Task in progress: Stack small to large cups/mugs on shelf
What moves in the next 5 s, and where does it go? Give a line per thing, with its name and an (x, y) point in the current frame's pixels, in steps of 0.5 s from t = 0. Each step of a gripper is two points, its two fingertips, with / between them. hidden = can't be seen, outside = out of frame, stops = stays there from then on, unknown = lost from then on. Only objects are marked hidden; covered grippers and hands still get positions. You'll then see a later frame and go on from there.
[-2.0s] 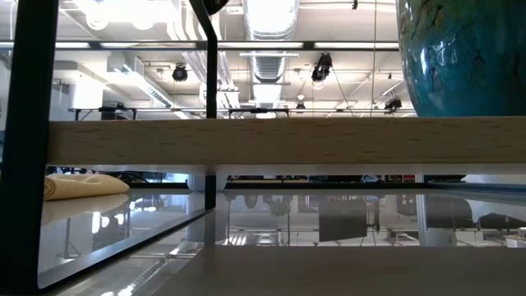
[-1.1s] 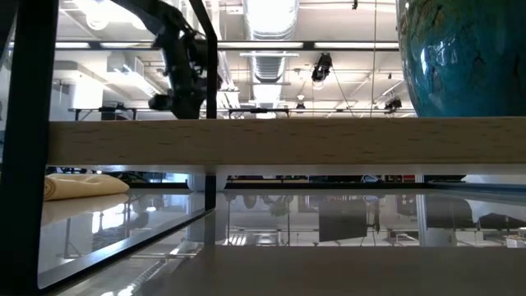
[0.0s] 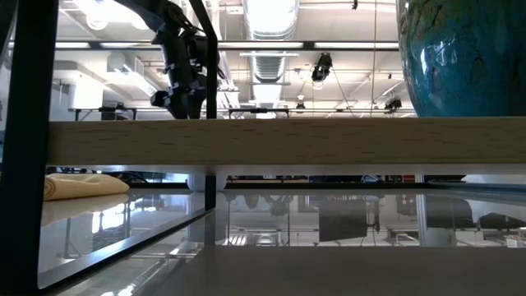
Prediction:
light blue ribbed mug: (207, 167) (207, 167) (216, 165) (223, 166) (223, 166) (215, 166) (206, 166) (196, 164) (190, 162) (201, 165) (205, 166)
robot's left gripper: (188, 129)/(196, 127) (182, 139)/(193, 137) (180, 151)/(190, 149) (197, 145)/(207, 142) (206, 143)/(217, 139) (202, 159)/(212, 156) (203, 159)/(203, 159) (208, 148)/(208, 148) (207, 147)/(207, 147) (215, 149)/(214, 149) (221, 144)/(216, 146)
robot's right gripper: (399, 50)/(414, 58) (399, 50)/(415, 59) (400, 52)/(416, 61) (402, 56)/(419, 64) (404, 57)/(420, 65) (404, 57)/(421, 65) (404, 57)/(421, 65) (405, 57)/(422, 65) (406, 54)/(423, 65) (401, 52)/(418, 65) (401, 52)/(418, 65)

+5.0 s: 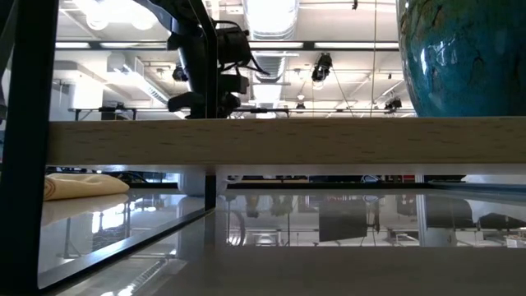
light blue ribbed mug: (205, 166) (208, 166) (211, 166) (213, 166) (219, 166) (221, 166) (229, 166) (237, 166) (240, 166) stops
robot's left gripper: (221, 144)/(216, 146) (194, 123)/(200, 121) (166, 149)/(175, 148) (179, 152)/(186, 151) (200, 149)/(205, 148) (180, 154)/(185, 154) (193, 150)/(198, 148) (206, 160)/(211, 158) (207, 160)/(212, 159) (187, 149)/(196, 146) (172, 134)/(184, 131)
robot's right gripper: (401, 52)/(418, 65) (399, 55)/(415, 66) (359, 69)/(362, 71) (285, 122)/(285, 122) (264, 134)/(264, 134) (267, 132)/(267, 132) (264, 131)/(264, 131) (268, 133)/(268, 133) (273, 137)/(273, 137) (269, 131)/(280, 138) (255, 151)/(268, 158)

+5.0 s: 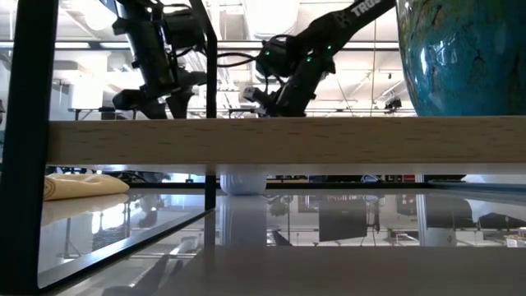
light blue ribbed mug: (243, 166) (243, 166) (243, 166) (243, 166) (245, 166) (253, 148) (266, 96) (280, 28) hidden (294, 0) (270, 0)
robot's left gripper: (172, 134)/(184, 131) (188, 128)/(200, 123) (208, 136)/(220, 132) (218, 149)/(230, 145) (223, 157)/(230, 155) (229, 158)/(229, 158) (250, 94)/(250, 94) (246, 35)/(246, 35) outside outside outside
robot's right gripper: (255, 151)/(268, 158) (261, 130)/(273, 138) (296, 117)/(308, 123) (335, 101)/(347, 107) (381, 115)/(396, 120) (390, 114)/(404, 121) (397, 99)/(411, 108) (413, 68)/(423, 79) (425, 50)/(432, 63) outside/(403, 1) outside

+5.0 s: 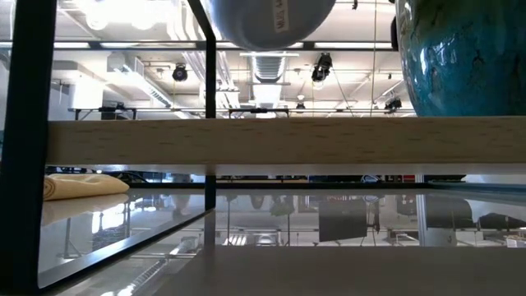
light blue ribbed mug: (270, 0) (268, 8) (270, 9) (273, 10) (275, 11) (290, 21) (296, 28) (297, 33) (298, 59) (296, 80) (296, 80)
wooden shelf with black metal frame: (303, 136) (299, 136) (299, 136) (299, 136) (301, 136) (294, 136) (289, 136) stops
robot's left gripper: outside (207, 6)/(207, 6) (210, 7)/(210, 7) (212, 8)/(212, 8) (218, 15)/(218, 15) (227, 25)/(227, 25) (232, 32)/(232, 32) (235, 32)/(235, 32) (235, 33)/(253, 22) (233, 33)/(251, 21) (256, 3)/outside
robot's right gripper: outside outside outside outside outside outside outside outside outside outside (306, 34)/(306, 34)

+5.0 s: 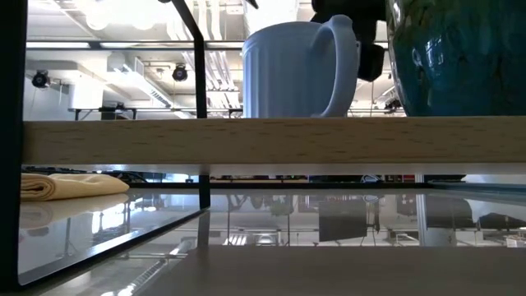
light blue ribbed mug: (296, 80) (296, 80) (291, 73) (288, 67) (288, 66) (289, 61) (283, 54) (279, 40) stops
robot's left gripper: (256, 3)/outside outside outside outside outside outside outside outside outside outside outside
robot's right gripper: (306, 34)/(306, 34) (310, 89)/(310, 89) (300, 116)/(300, 116) (332, 104)/(332, 104) (293, 114)/(293, 114) (287, 84)/(287, 84) (280, 91)/(280, 91) (280, 70)/(280, 70) (252, 68)/(252, 68) outside (465, 55)/(465, 55)

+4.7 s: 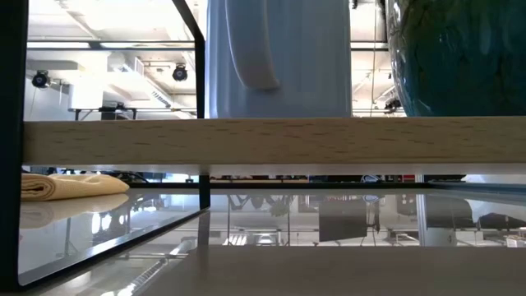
robot's right gripper: (377, 50)/(377, 50) outside outside outside outside outside outside outside outside outside outside

